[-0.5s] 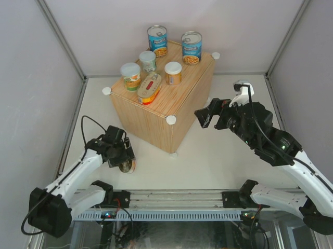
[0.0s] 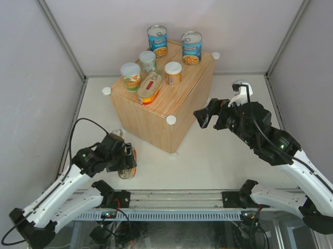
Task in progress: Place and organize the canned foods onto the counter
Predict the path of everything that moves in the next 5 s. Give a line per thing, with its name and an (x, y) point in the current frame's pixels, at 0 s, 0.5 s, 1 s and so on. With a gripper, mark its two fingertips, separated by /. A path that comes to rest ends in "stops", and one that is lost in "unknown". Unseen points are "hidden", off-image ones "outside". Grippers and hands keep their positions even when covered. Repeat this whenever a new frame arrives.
oval tin with gold lid: (127, 162) (140, 153) (153, 144) (164, 137) (165, 136) (165, 132) (162, 122) (160, 112) (160, 106) (161, 101) (163, 97)
robot's left gripper: (121, 167)/(135, 164) (135, 155)/(151, 160) (145, 142)/(161, 149) (153, 136)/(169, 146) (154, 135)/(170, 145) (153, 131)/(169, 142) (148, 122)/(165, 133) (148, 110)/(166, 119) (150, 103)/(167, 110) (147, 99)/(164, 106) (132, 94)/(152, 99)
robot's right gripper: (195, 112)/(214, 110) (187, 122)/(205, 118) (180, 131)/(195, 128) (172, 133)/(187, 130) (166, 128)/(180, 126) (166, 120)/(173, 121) (163, 112)/(168, 113) (163, 99)/(168, 102) (165, 91)/(169, 95) (165, 87)/(169, 92) (172, 82)/(175, 87)

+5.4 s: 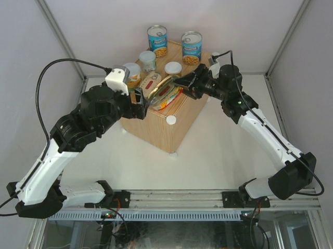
robot's left gripper: (129, 97)/(148, 101) (128, 97)/(147, 100) (129, 98)/(147, 101) (132, 102)/(150, 105) (136, 106)/(154, 110) (137, 104)/(154, 108) (137, 104)/(154, 108) (136, 105)/(153, 108) (135, 105)/(153, 108) (126, 106)/(143, 109) (101, 121)/(120, 119)
robot's right gripper: (173, 82)/(177, 87) (174, 83)/(177, 89) (174, 84)/(177, 90) (171, 87)/(174, 93) (170, 87)/(173, 93) (169, 87)/(175, 95) (168, 87)/(177, 94) (168, 88)/(179, 94) (170, 88)/(183, 93) (178, 88)/(193, 91) (219, 109)/(241, 113)

